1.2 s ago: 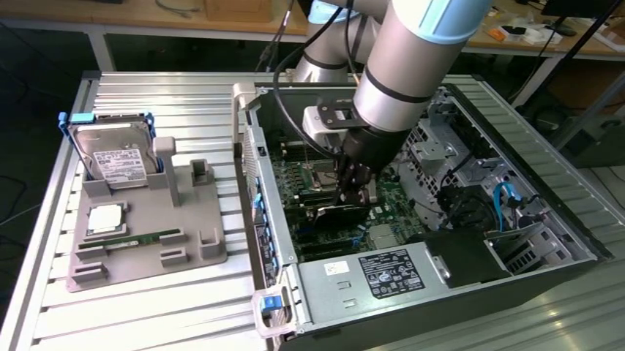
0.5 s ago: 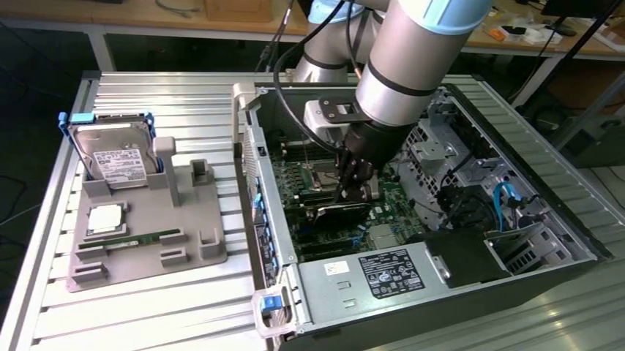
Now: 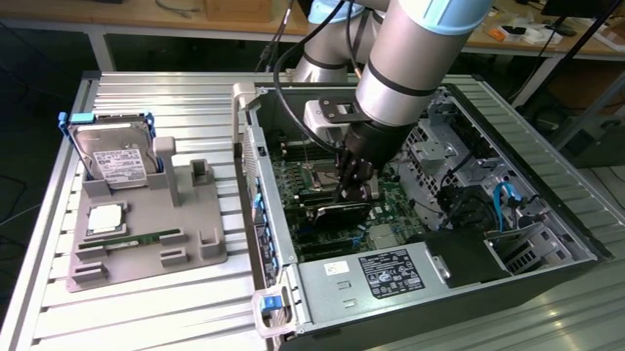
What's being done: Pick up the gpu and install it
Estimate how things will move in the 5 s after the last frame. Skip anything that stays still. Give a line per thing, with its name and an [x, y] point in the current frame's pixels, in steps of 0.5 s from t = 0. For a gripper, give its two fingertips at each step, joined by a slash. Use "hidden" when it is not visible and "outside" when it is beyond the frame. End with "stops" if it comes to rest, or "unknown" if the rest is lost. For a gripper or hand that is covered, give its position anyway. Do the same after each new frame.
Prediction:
gripper: [341, 197]/[341, 198] [341, 197]/[341, 198] [340, 198]/[340, 198] [335, 198]/[335, 199] [334, 198]/[334, 199] [334, 198]/[334, 199] [333, 198]/[333, 199] [328, 199]/[329, 199] [319, 200]/[319, 200] [309, 201]/[310, 202] [305, 202]/[305, 202]

